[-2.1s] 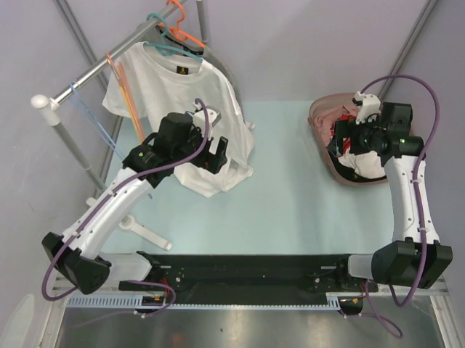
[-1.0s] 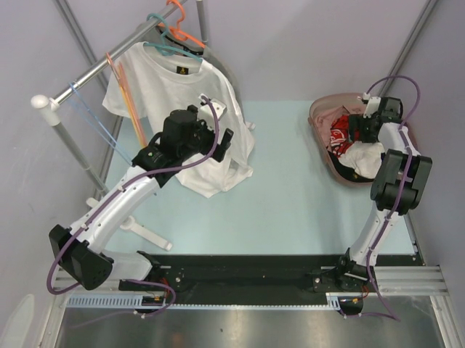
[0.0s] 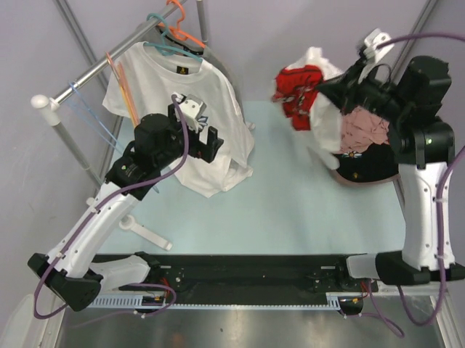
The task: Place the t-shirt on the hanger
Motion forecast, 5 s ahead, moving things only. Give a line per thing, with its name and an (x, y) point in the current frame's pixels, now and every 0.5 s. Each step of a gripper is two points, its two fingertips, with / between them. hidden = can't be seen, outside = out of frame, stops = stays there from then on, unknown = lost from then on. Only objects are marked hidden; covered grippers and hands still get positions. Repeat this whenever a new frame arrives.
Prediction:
white t-shirt with red Coca-Cola print: (311, 102) (280, 156) (254, 202) (254, 204) (254, 206) (251, 208) (250, 205) (259, 182) (254, 201) (251, 216) (250, 216)
pink wire hanger: (129, 98) (131, 104) (132, 109) (133, 111) (134, 113) (133, 111) (132, 108) (132, 102) (136, 109) (133, 111) (133, 112)
yellow plastic hanger: (129, 107) (131, 112) (132, 116) (132, 118) (132, 119) (132, 118) (132, 116) (129, 108) (125, 122) stops
light blue wire hanger: (106, 134) (104, 133) (102, 133) (100, 137) (100, 141) (103, 136) (106, 133) (105, 134) (98, 141) (103, 138) (103, 138)
robot's left gripper: (197, 125)/(222, 140) (207, 162)/(221, 186) (227, 171)/(236, 190) (230, 187)/(233, 191) (217, 214)/(217, 214) (233, 175)/(234, 190) (243, 182)/(243, 192) (243, 146)/(243, 146) (203, 213)/(202, 232) (227, 197)/(229, 213) (227, 217)/(227, 218)
robot's right gripper: (320, 85)/(320, 85) (292, 199)/(304, 180) (282, 196)/(294, 188) (281, 199)/(291, 195) (283, 202)/(294, 197) (286, 207)/(300, 201) (290, 205)/(290, 205) (307, 160)/(307, 160) (302, 225)/(307, 206) (295, 226)/(299, 211) (279, 232)/(279, 220)

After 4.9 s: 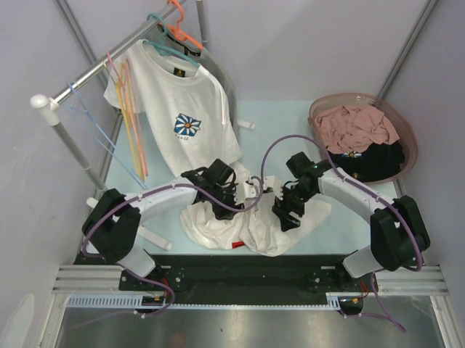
white t-shirt with red Coca-Cola print: (251, 217) (247, 211) (244, 209) (244, 210) (245, 210) (247, 206) (260, 182) (275, 162) (274, 177) (262, 199) (261, 217)
robot's left gripper: (230, 209)/(232, 219) (217, 203)/(217, 203) (206, 215)/(206, 215) (208, 213)/(209, 215) (209, 205)/(212, 218) (218, 210)/(218, 210) (224, 142)/(224, 142) (214, 103)/(214, 103) (212, 133)/(212, 133) (216, 179)/(216, 179) (215, 204)/(215, 204)
robot's right gripper: (282, 230)/(283, 215) (296, 218)/(296, 218) (308, 218)/(314, 206) (280, 236)/(280, 220) (277, 223)/(277, 223) (288, 200)/(288, 200) (305, 142)/(305, 142) (356, 76)/(356, 76) (331, 111)/(331, 111) (309, 159)/(309, 159) (294, 194)/(294, 194)

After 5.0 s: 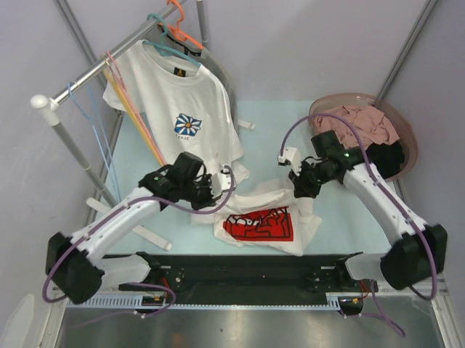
pink wire hanger: (138, 112) (138, 112) (143, 103) (138, 104) (141, 107) (144, 109) (142, 107) (139, 103) (132, 96) (128, 80) (142, 76)
yellow plastic hanger: (136, 119) (136, 120) (123, 120) (125, 117) (132, 120) (138, 122) (141, 121) (139, 120) (132, 127) (117, 131) (103, 132)
robot's left gripper: (215, 204)/(215, 204) (211, 198)/(216, 210) (233, 119)/(247, 152) (249, 126)/(260, 161) (191, 34)/(230, 67) (147, 10)/(196, 32) (128, 9)/(179, 29) (126, 11)/(177, 31) (121, 10)/(173, 30) (109, 4)/(163, 22) (121, 8)/(172, 27)
robot's right gripper: (296, 195)/(296, 195) (290, 203)/(296, 190) (278, 158)/(294, 139) (257, 138)/(271, 123) (222, 138)/(234, 120) (172, 137)/(187, 117) (159, 144)/(173, 124) (169, 138)/(173, 132) (171, 138)/(171, 138) (174, 117)/(174, 117) (191, 116)/(191, 116)

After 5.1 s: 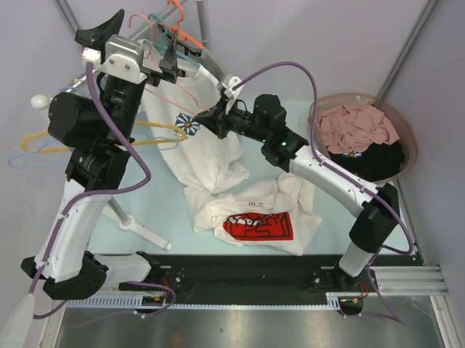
pink wire hanger: (144, 76) (211, 90) (260, 138) (256, 170) (264, 187) (270, 189) (292, 196) (301, 197) (298, 199) (297, 203) (294, 203)
yellow plastic hanger: (102, 132) (106, 127) (104, 129) (105, 129) (107, 128) (110, 132) (114, 133) (114, 132) (107, 131) stops
light blue wire hanger: (93, 144) (99, 138) (96, 136) (96, 136) (99, 137) (100, 139) (101, 141) (102, 141) (99, 135) (98, 137) (96, 138)
robot's left gripper: (126, 10)/(175, 29) (190, 40)/(223, 70) (237, 117)/(247, 146) (234, 159)/(237, 177) (240, 189)/(240, 189) (245, 196)/(245, 196) (224, 190)/(228, 205) (224, 196)/(226, 211) (226, 204)/(226, 204) (221, 219)/(221, 219) (221, 215)/(221, 218)
robot's right gripper: (196, 116)/(196, 116) (262, 124)/(262, 124) (328, 167)/(328, 167) (312, 189)/(312, 188) (286, 202)/(288, 173) (263, 177)/(264, 172) (285, 182)/(285, 182) (292, 184)/(292, 184) (287, 186)/(287, 186) (286, 191)/(286, 190) (280, 188)/(280, 188)

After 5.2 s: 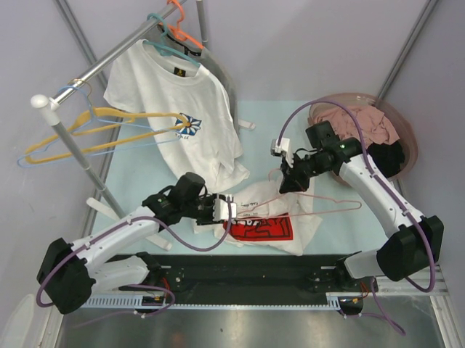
pink wire hanger: (293, 203) (296, 206) (295, 202) (291, 196) (293, 199) (292, 199) (279, 193) (261, 188) (248, 185) (248, 186) (252, 189)
yellow plastic hanger: (104, 130) (104, 130) (104, 130) (106, 130) (108, 131) (111, 132) (115, 133) stops
robot's left gripper: (222, 209)/(222, 219) (232, 199)/(233, 211) (230, 209)/(230, 209) (231, 199)/(231, 199) (231, 196)/(231, 196) (232, 196)/(232, 196) (237, 192)/(237, 192) (242, 186)/(242, 186) (229, 173)/(231, 185) (222, 172)/(223, 189) (235, 183)/(235, 183)
robot's right gripper: (280, 191)/(280, 190) (284, 195)/(284, 194) (284, 190)/(284, 189) (279, 183)/(279, 183) (282, 188)/(283, 188) (283, 189)/(283, 189) (269, 184)/(269, 184) (247, 180)/(247, 180) (233, 174)/(233, 174) (230, 174)/(230, 174) (241, 172)/(244, 158)

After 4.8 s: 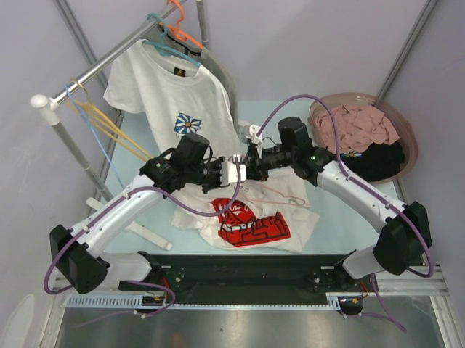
pink wire hanger: (251, 189) (255, 188) (256, 186) (246, 171) (243, 165) (242, 162) (245, 160) (242, 169) (244, 177) (252, 177) (258, 176)
yellow plastic hanger: (118, 132) (114, 133) (111, 132) (108, 130) (105, 129) (106, 130) (106, 130) (113, 131) stops
robot's left gripper: (230, 183)/(230, 183) (237, 181)/(237, 181) (239, 180)/(239, 180) (233, 168)/(233, 168) (232, 162)/(232, 162) (232, 162)/(232, 162) (224, 159)/(224, 159) (220, 171)/(220, 171) (220, 173)/(220, 173) (239, 166)/(239, 166) (247, 164)/(247, 164)
robot's right gripper: (233, 176)/(233, 175) (270, 157)/(280, 146) (275, 189)/(284, 183) (309, 167)/(324, 166) (268, 187)/(286, 181) (258, 196)/(274, 190) (296, 181)/(296, 181) (302, 175)/(302, 175) (307, 170)/(307, 170) (289, 168)/(289, 168) (276, 165)/(287, 154)

